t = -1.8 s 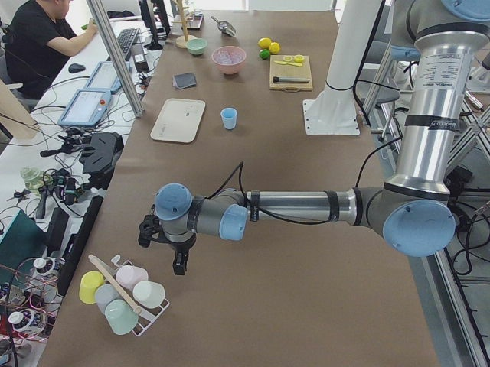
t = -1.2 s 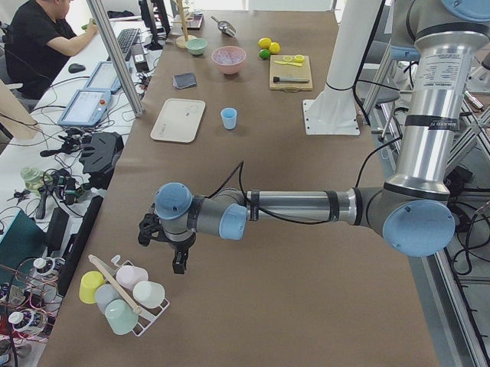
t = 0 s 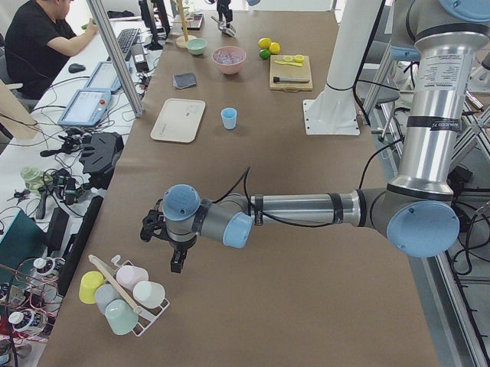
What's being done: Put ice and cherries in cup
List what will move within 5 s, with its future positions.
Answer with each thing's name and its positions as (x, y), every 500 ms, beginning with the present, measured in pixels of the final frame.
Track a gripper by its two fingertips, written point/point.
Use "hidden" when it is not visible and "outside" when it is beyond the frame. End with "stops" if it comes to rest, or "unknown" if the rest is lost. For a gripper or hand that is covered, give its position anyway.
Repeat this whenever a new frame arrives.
clear ice cube: (227, 61) (227, 61) (227, 61) (227, 61) (227, 61) (227, 61) (227, 61) (227, 73) (227, 90) (227, 107) hidden
robot's right gripper: (227, 30)/(221, 24) (224, 46)/(219, 38) (221, 54)/(217, 46) (223, 59)/(220, 51) (225, 63)/(223, 55) (227, 65)/(225, 59) (227, 63)/(225, 59) (223, 60)/(222, 56) (223, 88)/(224, 83) (226, 109)/(227, 103) (226, 110)/(227, 102)

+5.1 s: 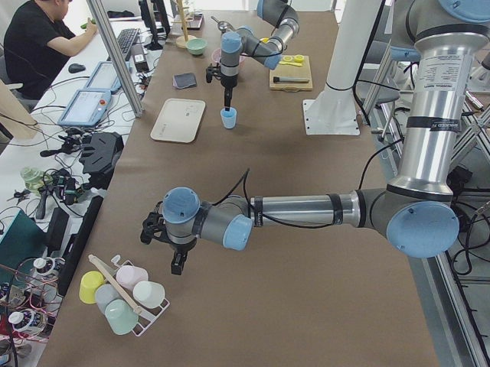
robot's right gripper: (227, 109)/(228, 98) (231, 77)/(230, 67) (232, 59)/(229, 49) (229, 62)/(225, 52) (229, 61)/(227, 56) (233, 61)/(230, 56) (234, 63)/(232, 59) (234, 63)/(232, 60) (229, 61)/(228, 59) (228, 76)/(228, 74) (225, 107)/(225, 104)

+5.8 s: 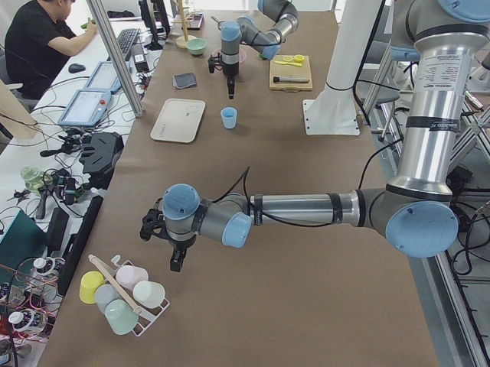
dark red cherries: hidden hidden hidden (232, 203) (232, 203) (232, 203) (233, 202) (235, 200) (223, 165) (216, 137) (219, 122)
robot's left gripper: (179, 265)/(187, 239) (190, 245)/(196, 222) (202, 220)/(206, 200) (215, 204)/(218, 185) (226, 206)/(230, 189) (229, 210)/(232, 196) (229, 206)/(230, 198) (229, 202)/(230, 197) (219, 175)/(220, 170) (208, 120)/(208, 116) (215, 104)/(215, 99)
robot's right gripper: (231, 97)/(230, 88) (227, 47)/(223, 39) (232, 8)/(227, 1) outside stops

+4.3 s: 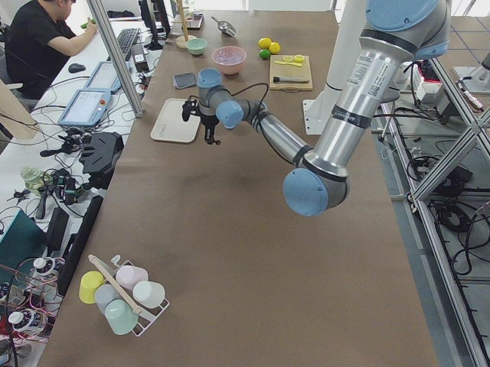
dark red cherries: (214, 142) (218, 127) (221, 112) (224, 102) (225, 108) (227, 113) stops
robot's left gripper: (209, 138)/(210, 133) (213, 104)/(213, 100) (218, 104)/(219, 99) (220, 103)/(220, 98) (220, 103)/(221, 98) (222, 106)/(222, 95) (209, 135)/(210, 119) (167, 197)/(174, 176) (169, 254)/(177, 228) (179, 264)/(185, 236) (185, 262)/(191, 234)

